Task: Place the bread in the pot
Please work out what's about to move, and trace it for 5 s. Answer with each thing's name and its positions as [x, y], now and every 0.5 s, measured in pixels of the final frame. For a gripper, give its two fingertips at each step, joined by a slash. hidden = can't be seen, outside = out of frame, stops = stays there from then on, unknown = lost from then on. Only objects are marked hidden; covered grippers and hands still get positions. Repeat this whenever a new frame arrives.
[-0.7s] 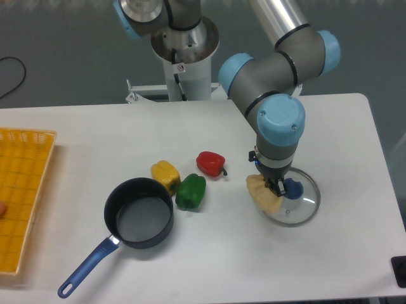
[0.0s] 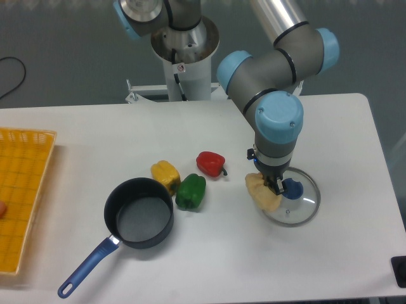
piece of bread: [263, 192] [248, 188] [223, 185] [183, 185] [147, 186] [140, 195] [142, 204] [142, 202] [141, 197] [131, 219] [134, 219]
gripper: [268, 181]/[268, 181] [258, 176]/[258, 176] [227, 174]/[227, 174] [185, 174]/[185, 174] [146, 171]/[146, 171] [141, 182]/[141, 182] [147, 198]/[143, 191] [155, 210]/[140, 183] [155, 212]/[140, 183] [156, 219]/[140, 191] [176, 219]/[158, 191]

